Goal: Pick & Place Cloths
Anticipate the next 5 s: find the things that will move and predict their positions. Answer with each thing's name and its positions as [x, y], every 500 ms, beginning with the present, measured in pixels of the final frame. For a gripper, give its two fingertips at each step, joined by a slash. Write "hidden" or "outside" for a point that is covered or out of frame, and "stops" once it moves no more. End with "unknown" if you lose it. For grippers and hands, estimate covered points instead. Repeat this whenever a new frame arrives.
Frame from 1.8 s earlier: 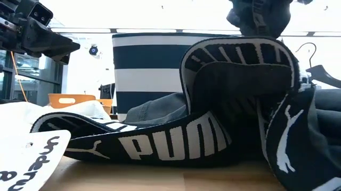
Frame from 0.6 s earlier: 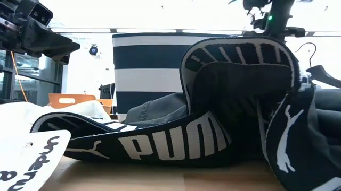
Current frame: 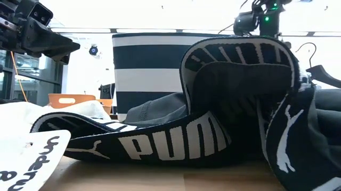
robot's right gripper: [268, 76]/[268, 75] [269, 83]/[270, 82] [270, 83]/[271, 82] [265, 81]/[269, 78] [256, 63]/[265, 62] [256, 41]/[260, 46] [279, 24]/[268, 35] [290, 28]/[273, 44] [330, 70]/[322, 81] outside [325, 130]/outside

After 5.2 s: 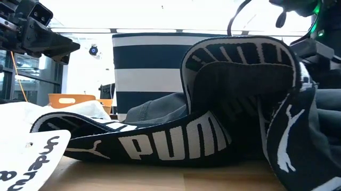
gray sock: hidden hidden hidden [301, 58] [235, 21] [204, 7] [189, 2] [179, 3] [177, 2] stops
robot's left gripper: [76, 44]/[69, 40] [76, 44]/[69, 40] [76, 44]/[69, 40] [80, 26]/[74, 20] [86, 15]/[83, 6] [106, 14]/[103, 5] outside outside outside outside outside
robot's right gripper: [327, 141]/outside outside [322, 96]/[322, 96] [274, 26]/[274, 26] outside outside outside outside outside outside outside

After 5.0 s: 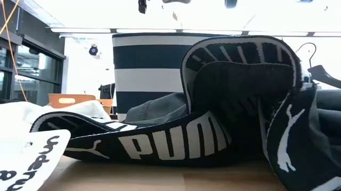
gray sock: [176, 1] [146, 11] [116, 21] [85, 31] [87, 51] [88, 71] [90, 90] [83, 94] [77, 94] stops
robot's left gripper: outside outside outside [97, 18]/[97, 18] [89, 41]/[89, 41] [88, 66]/[88, 66] [86, 88]/[86, 88] [82, 93]/[82, 93] [75, 94]/[75, 94] [78, 95]/[79, 95] [78, 82]/[81, 82]

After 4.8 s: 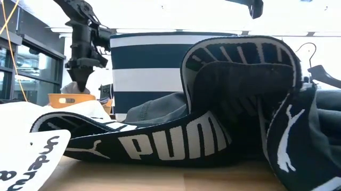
robot's left gripper: [79, 88]/[82, 89] [81, 77]/[84, 76] [90, 84]/[90, 84] [96, 91]/[96, 91] [89, 103]/[89, 103] [90, 101]/[90, 101] [90, 81]/[90, 81] [96, 49]/[96, 49] [96, 40]/[96, 39] [81, 31]/[81, 31] [52, 33]/[51, 32]
robot's right gripper: outside outside outside/[222, 3] outside/[222, 3] outside/[222, 4] outside/[222, 4] outside/[222, 5] outside/[222, 3] outside/[222, 3] outside/[222, 5] outside/[224, 8]

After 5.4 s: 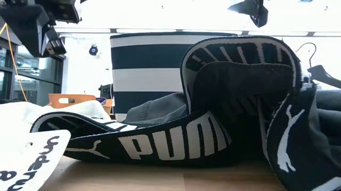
white garment: [45, 119] [45, 119] [45, 119] [50, 120] [55, 121] [61, 113] [68, 92] [111, 54] [147, 30] [166, 18] [167, 17]
robot's left gripper: [39, 53]/[38, 52] [34, 73]/[17, 58] [33, 100]/[7, 94] [43, 117]/[18, 114] [49, 135]/[26, 139] [57, 133]/[55, 134] [77, 104]/[76, 104] [128, 25]/[128, 25] outside outside outside
robot's right gripper: outside/[224, 10] outside/[226, 14] outside/[226, 14] outside/[227, 16] [226, 0]/[228, 18] [228, 4]/[230, 22] [228, 5]/[230, 22] [228, 4]/[230, 21] outside outside outside

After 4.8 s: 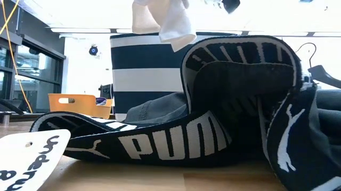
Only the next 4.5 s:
white garment: [166, 17] [167, 16] [169, 12] [172, 10] [175, 11] [196, 18] [228, 27] [255, 43] hidden hidden
robot's right gripper: outside outside/[189, 10] outside/[173, 7] outside outside outside [223, 9]/[223, 10] [248, 36]/[249, 37] [256, 55]/[258, 55] [259, 73]/[260, 72]

